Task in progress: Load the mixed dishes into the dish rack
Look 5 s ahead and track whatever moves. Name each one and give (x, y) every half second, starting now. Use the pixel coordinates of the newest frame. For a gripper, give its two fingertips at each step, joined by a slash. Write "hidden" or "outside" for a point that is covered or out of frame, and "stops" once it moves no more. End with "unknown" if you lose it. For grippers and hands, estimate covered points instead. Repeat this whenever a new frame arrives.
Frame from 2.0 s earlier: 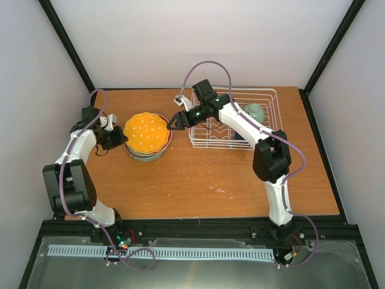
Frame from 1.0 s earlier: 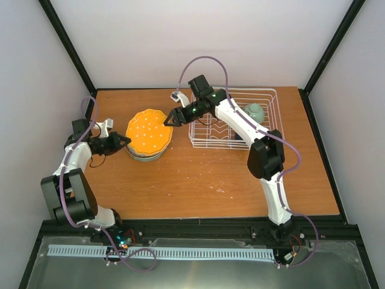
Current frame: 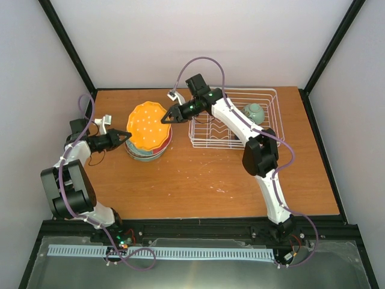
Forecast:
orange polka-dot plate: (149, 126) (153, 123) (157, 121) (162, 112) (178, 92) (199, 81) (212, 83) (215, 88) (214, 95) (218, 94) (217, 96)
robot's left gripper: (130, 135)/(130, 135) (129, 134)/(130, 133) (127, 130)/(129, 128) (126, 128)/(128, 126) (125, 127)/(127, 125) (124, 125)/(125, 124) (122, 125)/(124, 123) (121, 123)/(122, 121) (121, 123)/(121, 122) stops
robot's right gripper: (162, 123)/(165, 123) (163, 123)/(166, 123) (167, 119)/(170, 118) (178, 107)/(181, 107) (193, 85)/(196, 85) (211, 73)/(215, 71) (227, 79)/(230, 76) (227, 84)/(230, 80) (226, 91)/(228, 88) (232, 89)/(235, 86) (229, 92)/(231, 89)

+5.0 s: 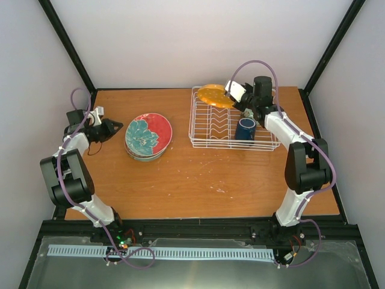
orange polka-dot plate: (217, 96) (217, 101) (218, 105) stops
robot's left gripper: (121, 126)/(122, 125) (121, 127)/(122, 126) (122, 130)/(123, 129) (121, 131)/(123, 129) (121, 131)/(122, 129) (121, 131)/(122, 129) (119, 130)/(121, 128) (123, 131)/(126, 129) (127, 126)/(130, 125) (131, 126)/(133, 125) (136, 125)/(136, 125)
robot's right gripper: (229, 92)/(231, 89) (229, 96)/(231, 93) (228, 101)/(230, 98) (228, 102)/(230, 97) (226, 103)/(229, 95) (223, 98)/(228, 90) (226, 83)/(233, 75) (230, 64)/(238, 58) (211, 92)/(218, 86) (212, 93)/(220, 88) (211, 96)/(218, 90)

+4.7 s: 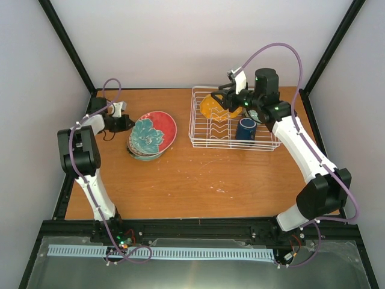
robot's left gripper: (135, 125)/(135, 125) (135, 125)/(136, 124) (127, 120)/(131, 119) (125, 133)/(129, 132) (123, 132)/(127, 131) stops
robot's right gripper: (212, 94)/(219, 89) (200, 98)/(207, 93) (183, 121)/(188, 118) (183, 160)/(188, 159) (172, 152)/(179, 151) (174, 146)/(181, 144) (173, 130)/(180, 130) (174, 127)/(181, 126) (173, 128)/(181, 127) (171, 133)/(180, 132) (171, 132)/(176, 132)

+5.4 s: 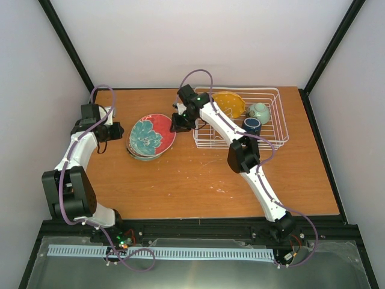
red plate with teal flower: (152, 135) (150, 137) (150, 137) (150, 137) (151, 136) (152, 135) (153, 133) (154, 131) (153, 131) (153, 122) (157, 112)
robot's left gripper: (120, 131)/(123, 131) (120, 132)/(124, 132) (120, 138)/(125, 137) (125, 140)/(129, 139) (126, 143)/(130, 142) (132, 144)/(136, 144) (133, 143)/(137, 142) (135, 141)/(139, 141) (135, 135)/(142, 134) (114, 116)/(124, 114) (116, 119)/(126, 117)
robot's right gripper: (170, 132)/(175, 133) (172, 132)/(172, 132) (170, 133)/(175, 133) (170, 133)/(175, 134) (170, 133)/(175, 134) (169, 134)/(174, 134) (169, 134)/(173, 134) (170, 132)/(170, 132) (171, 130)/(171, 130) (172, 123)/(173, 123) (176, 113)/(177, 113)

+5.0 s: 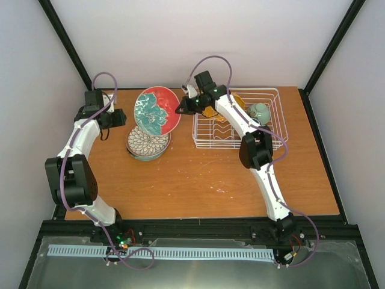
red plate with teal flower: (157, 111) (165, 85) (180, 68) (200, 79) (213, 91) (217, 109) (221, 106) (220, 111) (220, 116) stops
dark blue mug: (250, 129) (250, 129) (250, 129) (250, 129) (250, 129) (250, 129) (250, 129) (250, 129) (252, 129) (254, 129) (261, 131)
robot's left gripper: (117, 119)/(126, 118) (118, 121)/(126, 119) (118, 122)/(127, 121) (120, 124)/(128, 122) (124, 125)/(132, 124) (128, 125)/(136, 124) (126, 126)/(134, 124) (126, 127)/(133, 126) (125, 127)/(133, 126) (124, 128)/(133, 126) (122, 124)/(131, 122)
robot's right gripper: (176, 112)/(176, 112) (172, 93)/(173, 93) (204, 68)/(204, 67) (224, 82)/(225, 81) (235, 84)/(236, 83) (237, 102)/(238, 101) (238, 99)/(239, 98) (235, 102)/(235, 101) (235, 108)/(236, 107) (232, 105)/(236, 98) (231, 100)/(238, 90)

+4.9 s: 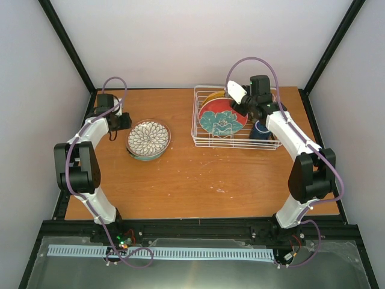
brown-rimmed plate with white petals: (149, 138) (149, 138) (149, 138) (149, 138) (150, 138) (152, 137) (151, 133) (148, 131) (147, 126) (148, 118) (150, 111)
robot's left gripper: (122, 124)/(131, 122) (122, 126)/(130, 124) (124, 136)/(132, 134) (126, 139)/(132, 138) (129, 140)/(131, 140) (132, 138)/(133, 138) (129, 130)/(130, 130) (127, 126)/(128, 126) (126, 120)/(126, 120) (126, 118)/(126, 118) (125, 107)/(126, 107)
robot's right gripper: (231, 102)/(238, 92) (231, 82)/(240, 72) (213, 74)/(223, 64) (212, 80)/(222, 71) (212, 81)/(222, 72) (212, 81)/(221, 72) (208, 82)/(217, 74) (204, 84)/(212, 77) (189, 96)/(195, 90) (180, 103)/(185, 99) (177, 101)/(181, 97)

